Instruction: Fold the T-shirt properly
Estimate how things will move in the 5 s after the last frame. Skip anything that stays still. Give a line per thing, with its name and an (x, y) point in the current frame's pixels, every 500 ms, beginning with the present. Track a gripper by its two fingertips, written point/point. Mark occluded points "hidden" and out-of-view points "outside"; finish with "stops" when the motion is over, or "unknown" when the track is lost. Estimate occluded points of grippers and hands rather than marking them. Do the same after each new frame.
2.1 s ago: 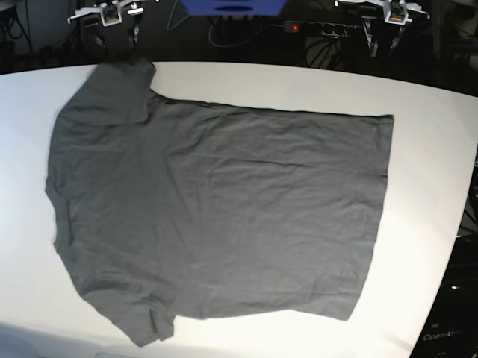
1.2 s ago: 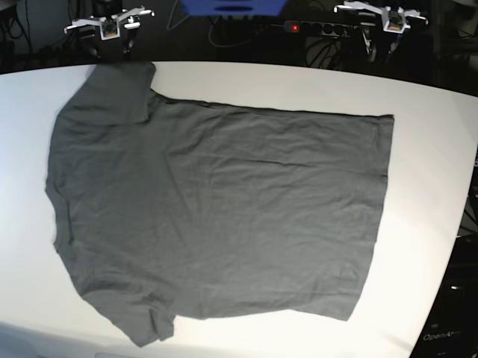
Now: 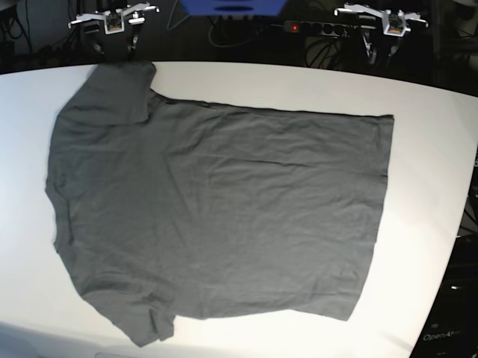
robot's left gripper: (376, 62)/(364, 60) (377, 62)/(364, 60) (377, 62)/(364, 60) (376, 57)/(364, 55) (375, 51)/(363, 48) (375, 50)/(362, 48) (376, 50)/(363, 48) (392, 68)/(379, 68) (398, 112)/(386, 112) (416, 129)/(397, 127) (406, 120)/(377, 115)
robot's right gripper: (124, 58)/(102, 61) (129, 63)/(107, 66) (119, 66)/(117, 66) (119, 53)/(118, 53) (111, 48)/(110, 48) (82, 61)/(81, 61) (89, 74)/(88, 74) (86, 94)/(85, 95) (90, 114)/(89, 114) stops

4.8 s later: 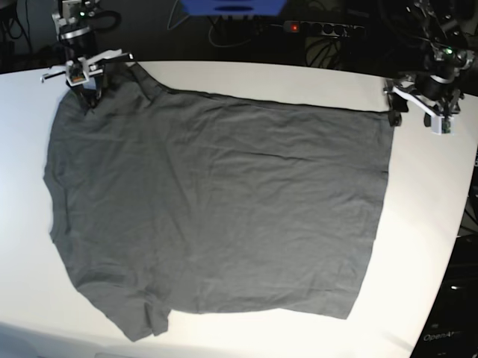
grey T-shirt: (207, 201) (207, 201) (207, 201) (207, 201) (207, 199) (210, 197) (212, 204) (214, 216) (213, 220) (213, 223) (212, 226)
robot's left gripper: (418, 123)/(388, 120) (406, 121)/(377, 117) (392, 131)/(363, 128) (374, 127)/(365, 127) (371, 126)/(368, 126) (371, 107)/(368, 106) (381, 130)/(378, 129) (396, 156)/(393, 156) (396, 165)/(393, 165) (383, 184)/(381, 182) (398, 181)/(396, 179)
robot's right gripper: (92, 114)/(91, 114) (92, 112)/(91, 112) (92, 111)/(91, 111) (92, 111)/(91, 112) (92, 112)/(91, 112) (82, 125)/(81, 126) (71, 157)/(70, 158) (72, 192)/(71, 193) (70, 205)/(69, 206) (69, 209)/(68, 209) (70, 219)/(69, 219)

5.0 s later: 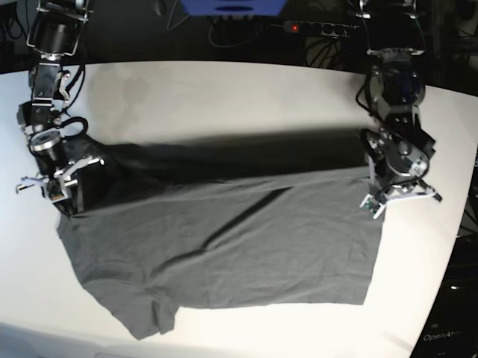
grey T-shirt: (212, 226) (213, 229) (211, 235) (210, 237) stops
robot's left gripper: (398, 181)/(396, 179) (405, 180)/(402, 179) (389, 202)/(386, 201) (386, 209)/(384, 208) (395, 211)/(392, 210) (381, 225)/(378, 224) (393, 227)/(390, 225) (393, 227)/(390, 225) (426, 232)/(384, 218) (428, 211)/(384, 195) (426, 207)/(382, 191)
robot's right gripper: (70, 219)/(69, 219) (74, 227)/(73, 227) (62, 239)/(61, 239) (65, 249)/(64, 249) (69, 256)/(67, 256) (70, 250)/(69, 250) (73, 247)/(72, 247) (75, 244)/(74, 244) (76, 236)/(75, 236) (81, 231)/(68, 235) (84, 223)/(49, 233)

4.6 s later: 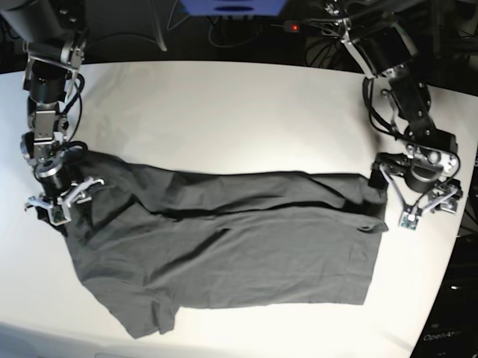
robot's left gripper: (427, 206)/(384, 190) (421, 214)/(376, 195) (383, 222)/(352, 204) (391, 222)/(384, 217) (387, 243)/(381, 232) (384, 256)/(369, 223) (376, 250)/(364, 216) (376, 248)/(368, 214) (373, 235)/(365, 201) (368, 239)/(360, 206) (362, 228)/(361, 223)
robot's right gripper: (87, 229)/(62, 236) (74, 224)/(47, 232) (47, 209)/(46, 209) (55, 190)/(55, 190) (43, 178)/(43, 178) (37, 173)/(36, 173) (39, 171)/(38, 171) (40, 171)/(40, 171) (40, 172)/(40, 172) (41, 171)/(40, 171) (41, 167)/(40, 167)

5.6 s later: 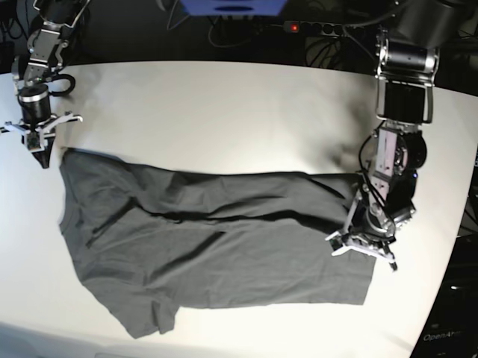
grey T-shirt: (210, 240) (210, 240) (210, 240) (210, 240) (210, 240) (210, 240) (210, 240) (210, 240) (210, 240) (207, 238) (204, 229)
robot's left gripper: (364, 240)/(362, 236) (355, 224)/(353, 219) (364, 235)/(363, 230) (359, 254)/(357, 250) (383, 236)/(381, 232) (382, 216)/(379, 213) (370, 207)/(367, 203) (373, 212)/(370, 209) (365, 204)/(362, 200) (362, 202)/(360, 198) (373, 179)/(371, 176)
robot's right gripper: (41, 166)/(41, 166) (42, 158)/(41, 158) (42, 156)/(41, 156) (44, 150)/(43, 150) (39, 168)/(38, 168) (67, 176)/(66, 176) (71, 189)/(70, 189) (68, 187)/(67, 188) (70, 179)/(69, 179) (63, 169)/(62, 169) (55, 155)/(55, 155)

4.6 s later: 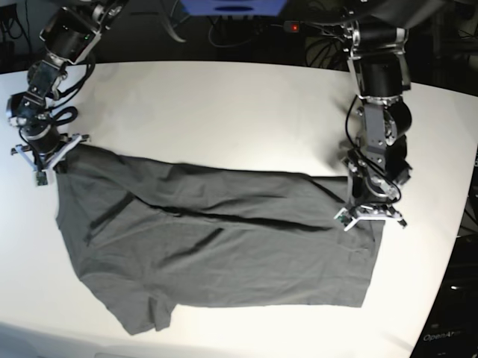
grey T-shirt: (207, 237) (203, 227) (199, 217) (198, 215) (198, 215) (198, 214) (200, 209) (205, 195) (209, 184) (210, 178) (211, 172)
robot's left gripper: (362, 201)/(360, 198) (374, 170)/(372, 167) (393, 144)/(390, 140) (400, 200)/(396, 197) (378, 199)/(375, 196) (357, 191)/(354, 189) (366, 167)/(363, 165) (367, 141)/(364, 138) (365, 127)/(362, 124) (367, 120)/(365, 118) (368, 116)/(366, 114)
robot's right gripper: (61, 167)/(60, 167) (55, 153)/(55, 153) (49, 138)/(48, 138) (48, 137)/(48, 137) (48, 137)/(48, 137) (49, 137)/(48, 137) (48, 135)/(47, 135) (47, 125)/(46, 125) (43, 116)/(42, 116) (47, 101)/(46, 101) (46, 106)/(46, 106)

